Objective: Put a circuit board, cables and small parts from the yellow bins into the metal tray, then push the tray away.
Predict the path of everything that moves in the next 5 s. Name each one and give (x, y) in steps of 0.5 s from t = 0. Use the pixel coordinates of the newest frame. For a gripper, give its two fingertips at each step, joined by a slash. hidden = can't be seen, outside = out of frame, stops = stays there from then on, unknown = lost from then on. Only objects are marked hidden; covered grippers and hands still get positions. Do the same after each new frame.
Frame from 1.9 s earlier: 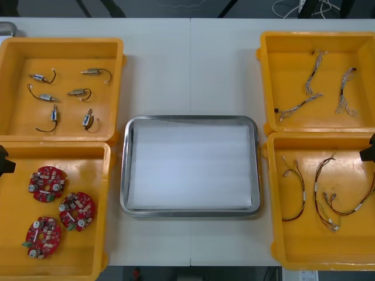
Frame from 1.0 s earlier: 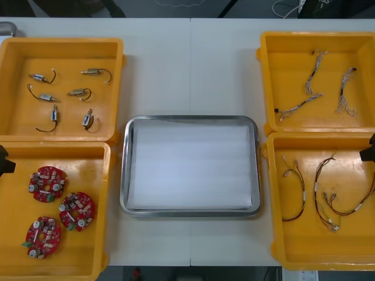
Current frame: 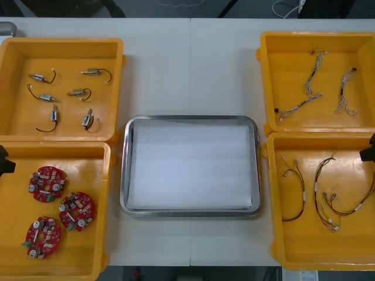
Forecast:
left gripper: (8, 154)/(15, 167) (8, 154)/(15, 167) (8, 154)/(15, 167) (8, 154)/(15, 167) (13, 157)/(21, 170) (22, 168)/(34, 175) (30, 176)/(48, 180) (38, 180)/(59, 183) (45, 182)/(65, 185) (48, 183)/(67, 186) (50, 184)/(67, 186)
right gripper: (360, 156)/(370, 142) (360, 156)/(370, 142) (360, 156)/(370, 142) (360, 156)/(370, 142) (362, 157)/(371, 143) (369, 171)/(373, 162) (371, 182)/(374, 181) (367, 184)/(374, 191) (350, 192)/(366, 208) (343, 198)/(360, 216) (340, 203)/(356, 222)

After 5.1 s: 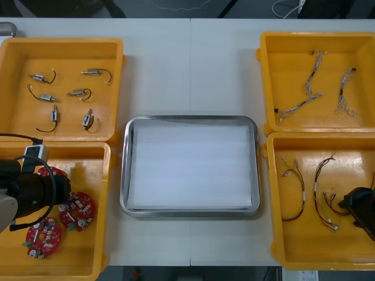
red round circuit board: (50, 184) (30, 183) (11, 183) (45, 162) (90, 152) (131, 168) (156, 178) (156, 180) stops
red, black and yellow cable: (353, 199) (360, 204) (367, 210) (372, 202) (374, 183) (373, 153) (371, 137) (367, 141) (363, 146) (343, 149) (301, 149)
left gripper: (51, 184)/(67, 186) (33, 182)/(51, 185) (15, 180)/(34, 183) (47, 161)/(65, 166) (90, 153)/(106, 159) (130, 168)/(145, 175) (153, 176)/(168, 183) (151, 172)/(168, 180) (148, 168)/(167, 177) (127, 148)/(148, 158) (78, 104)/(102, 115)
right gripper: (339, 204)/(355, 223) (354, 204)/(364, 217) (369, 204)/(372, 211) outside outside outside outside outside outside outside (309, 146)/(312, 150)

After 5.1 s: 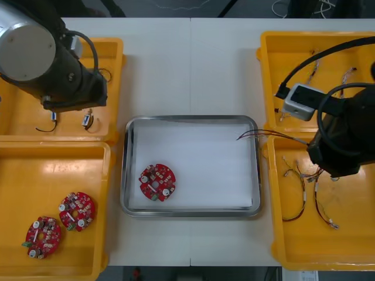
red, black and yellow cable: (293, 149) (235, 157) (215, 168) (212, 182) stops
small metal solenoid with wire: hidden hidden (42, 77) (42, 77) (42, 77) (42, 77) (40, 77) (39, 78) (44, 72) (52, 64) (65, 64)
left gripper: (68, 95)/(93, 107) (30, 98)/(54, 88) (20, 91)/(41, 77) (27, 84)/(45, 70) (29, 84)/(45, 71) (32, 84)/(46, 72) (35, 81)/(42, 74) (35, 80)/(41, 74) (41, 75)/(47, 69) (48, 68)/(55, 62) (61, 67)/(69, 62)
right gripper: (309, 146)/(312, 150) (251, 149)/(254, 154) (227, 157)/(229, 162) (220, 173)/(222, 178) (218, 174)/(220, 178) (219, 169)/(219, 183) (226, 158)/(226, 176) (243, 129)/(251, 146) (274, 109)/(283, 115) (308, 91)/(316, 84) (336, 76)/(343, 61)

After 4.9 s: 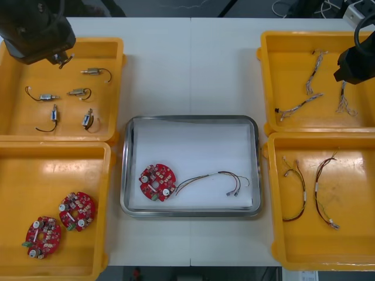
small metal solenoid with wire: (57, 58) (96, 87) (134, 117) (151, 132) (153, 138) (155, 144) stops
grey twisted wire bundle: (345, 93) (345, 93) (345, 93) (345, 93) (345, 93) (345, 93) (350, 91) (358, 86) (366, 82) (358, 59) (340, 47)
left gripper: (53, 62)/(62, 56) (92, 89)/(100, 85) (130, 116)/(139, 115) (145, 128)/(155, 128) (143, 130)/(158, 130) (141, 131)/(160, 132) (117, 123)/(137, 120) (78, 110)/(97, 100) (40, 96)/(57, 79) (37, 99)/(53, 83) (36, 102)/(50, 86)
right gripper: (335, 76)/(342, 60) (341, 78)/(348, 63) (346, 80)/(354, 66) (344, 84)/(355, 73) (338, 90)/(351, 82) (332, 96)/(347, 91) (337, 93)/(350, 91) (348, 84)/(357, 84) (360, 75)/(364, 78) (355, 57)/(359, 60) (339, 48)/(343, 52)

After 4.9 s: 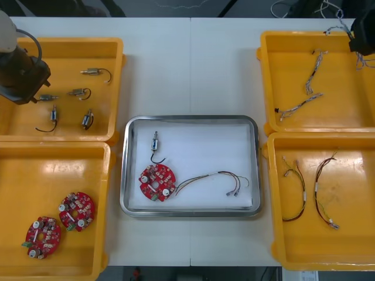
small metal solenoid with wire: (44, 96) (44, 96) (44, 96) (43, 96) (45, 84) (58, 75) (73, 81) (75, 83) (88, 91) (126, 111) (159, 129)
grey twisted wire bundle: (352, 41) (296, 72) (242, 102) (213, 131) (208, 144) stops
left gripper: (35, 102)/(49, 85) (39, 105)/(52, 90) (44, 105)/(52, 94) (45, 102)/(51, 95) (45, 91)/(52, 84) (58, 81)/(66, 74) (71, 86)/(81, 79) (73, 88)/(83, 81) (86, 96)/(95, 90) (123, 115)/(132, 111) (155, 132)/(164, 130)
right gripper: (350, 43)/(354, 46) (294, 71)/(298, 76) (243, 100)/(245, 105) (216, 130)/(217, 135) (212, 143)/(212, 148) (214, 141)/(214, 153) (220, 133)/(220, 151) (237, 116)/(235, 135) (263, 103)/(258, 119) (302, 98)/(293, 111) (335, 105)/(327, 118)

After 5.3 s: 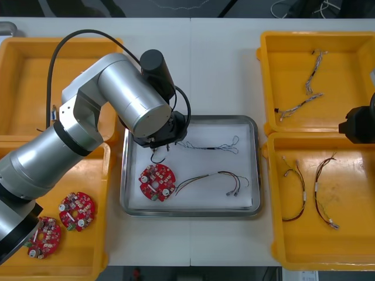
left gripper: (162, 140)/(170, 139) (160, 141)/(170, 139) (157, 141)/(171, 139) (135, 128)/(157, 123) (89, 116)/(112, 110) (49, 118)/(68, 116) (30, 125)/(45, 132) (12, 133)/(23, 148) (8, 137)/(18, 153) (8, 138)/(17, 155) (8, 139)/(16, 156)
right gripper: (347, 116)/(339, 128) (355, 134)/(347, 146) (363, 152)/(356, 164) (360, 154)/(350, 167) (350, 153)/(339, 166) (324, 156)/(313, 169) (286, 165)/(277, 180) (248, 174)/(242, 190) (208, 199)/(204, 217) (190, 210)/(187, 228) (182, 215)/(180, 232)

